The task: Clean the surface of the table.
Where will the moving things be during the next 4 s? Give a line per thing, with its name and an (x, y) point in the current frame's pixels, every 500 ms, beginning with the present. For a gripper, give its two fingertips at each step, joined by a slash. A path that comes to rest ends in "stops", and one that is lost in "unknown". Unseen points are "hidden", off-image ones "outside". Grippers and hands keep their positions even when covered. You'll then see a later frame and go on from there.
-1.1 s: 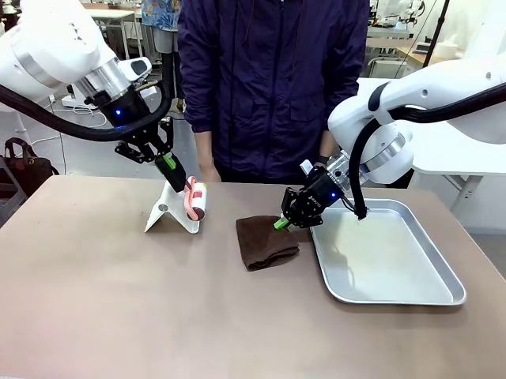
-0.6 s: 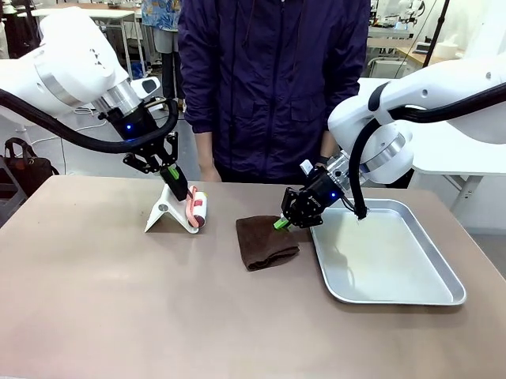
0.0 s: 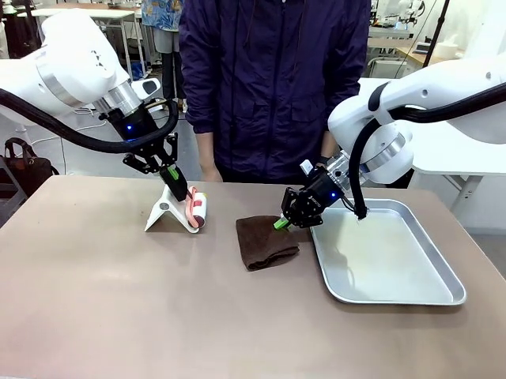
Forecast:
robot's left gripper: (177, 179)/(170, 182) (183, 172)/(151, 185) (176, 173)/(147, 185) (166, 166)/(132, 181) (148, 161)/(115, 183) (65, 146)/(58, 188) outside/(1, 214) outside/(20, 209) outside/(17, 209)
robot's right gripper: (278, 231)/(276, 229) (283, 234)/(272, 224) (288, 237)/(271, 222) (292, 236)/(270, 216) (299, 216)/(279, 194) (341, 194)/(333, 162) (407, 196)/(413, 158) (417, 202)/(427, 166) (416, 200)/(426, 163)

